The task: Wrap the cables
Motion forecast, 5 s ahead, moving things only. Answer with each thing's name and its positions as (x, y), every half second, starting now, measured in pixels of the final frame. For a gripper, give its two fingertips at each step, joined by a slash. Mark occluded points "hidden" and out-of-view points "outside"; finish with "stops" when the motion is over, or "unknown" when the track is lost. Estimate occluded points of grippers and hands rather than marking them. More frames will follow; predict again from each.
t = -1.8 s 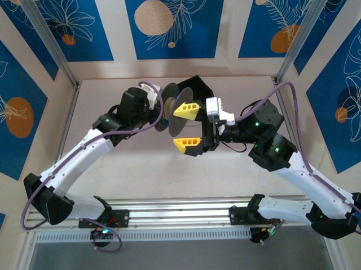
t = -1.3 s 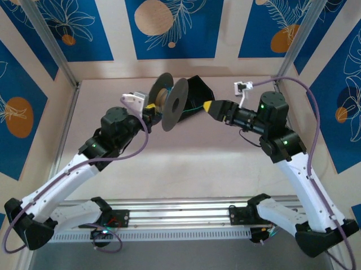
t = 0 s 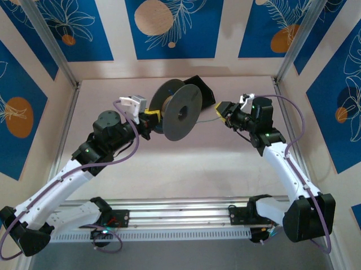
dark grey spool: (175, 110) (175, 110) (175, 110) (176, 114) (183, 125) (183, 130) (175, 125) (170, 119) (173, 120) (175, 122) (177, 121)
thin green cable: (186, 114) (185, 114) (185, 115) (184, 116) (186, 116) (182, 119) (172, 120) (168, 119) (170, 121) (172, 124) (174, 123)
robot's left gripper: (158, 111)/(159, 112) (158, 111)/(159, 111) (158, 111)/(159, 111) (159, 113)/(160, 113) (169, 121)/(170, 121) (173, 123)/(174, 124) (164, 117)/(165, 117) (152, 116)/(153, 116) (151, 122)/(152, 121) (158, 126)/(158, 125) (162, 124)/(163, 124)
robot's right gripper: (216, 106)/(218, 111) (215, 110)/(218, 115) (214, 116)/(216, 120) (217, 117)/(217, 117) (217, 90)/(217, 90) (187, 99)/(187, 98) (174, 118)/(174, 118) (165, 136)/(165, 136) (174, 136)/(174, 136) (187, 135)/(187, 135) (189, 135)/(189, 135)

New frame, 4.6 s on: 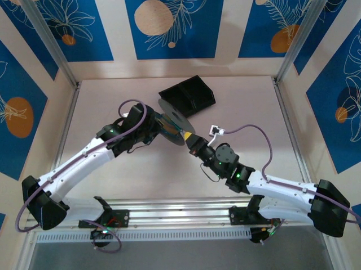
dark grey spool: (175, 122) (177, 120) (179, 118) (180, 116) (180, 114) (180, 111) (173, 112) (162, 116) (150, 119) (148, 121) (148, 122)
thin green cable: (172, 124) (174, 123) (177, 122) (179, 120) (178, 118) (177, 115) (170, 116) (157, 118) (145, 121) (144, 122) (146, 124)
robot's left gripper: (159, 125)/(159, 124) (162, 127)/(163, 126) (166, 125)/(166, 124) (169, 123)/(170, 123) (170, 122)/(170, 122) (168, 117)/(168, 117) (170, 114)/(170, 113) (163, 113)/(164, 113) (138, 118)/(138, 118) (130, 129)/(130, 129) (138, 121)/(139, 122)
robot's right gripper: (188, 133)/(188, 133) (190, 136)/(190, 136) (192, 130)/(192, 130) (196, 128)/(196, 128) (196, 126)/(196, 129) (191, 125)/(194, 129) (173, 120)/(180, 120) (172, 127)/(184, 120) (202, 144)/(215, 131) (196, 149)/(211, 139) (201, 142)/(218, 142)

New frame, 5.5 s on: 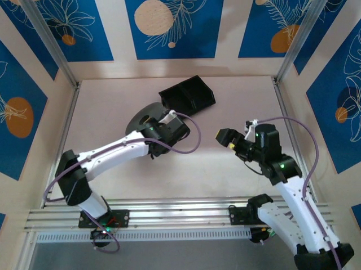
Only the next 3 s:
dark grey spool: (148, 124) (151, 135) (151, 138) stops
thin green cable: (148, 125) (151, 136) (151, 139) hidden hidden hidden hidden
robot's left gripper: (150, 122)/(150, 123) (156, 131)/(156, 131) (157, 137)/(163, 143) (156, 132)/(175, 143) (114, 126)/(138, 130) (95, 137)/(116, 136) (101, 132)/(121, 131)
robot's right gripper: (217, 135)/(230, 145) (215, 139)/(228, 146) (218, 141)/(232, 149) (220, 142)/(236, 147) (234, 134)/(252, 139) (236, 129)/(254, 133) (225, 128)/(243, 127)

